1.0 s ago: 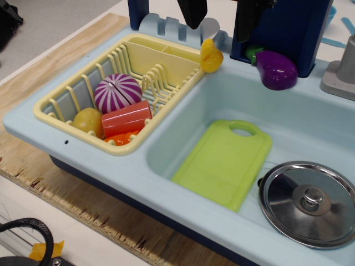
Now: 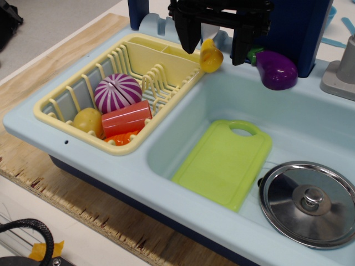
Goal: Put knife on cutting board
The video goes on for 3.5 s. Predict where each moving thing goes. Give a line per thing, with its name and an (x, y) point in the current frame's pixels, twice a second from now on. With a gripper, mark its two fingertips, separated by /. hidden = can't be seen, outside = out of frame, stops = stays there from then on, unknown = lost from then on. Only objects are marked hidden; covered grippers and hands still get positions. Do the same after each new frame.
toy knife with yellow handle: (210, 46) (208, 46) (212, 38) (214, 32) (193, 72) (206, 105) (219, 139) (229, 173)
black robot gripper: (190, 53)/(236, 65) (191, 62)/(222, 69) (195, 62)/(218, 67) (194, 62)/(219, 67) (174, 108)/(202, 112) (185, 143)/(213, 147) (195, 178)/(222, 182) (201, 192)/(240, 195)

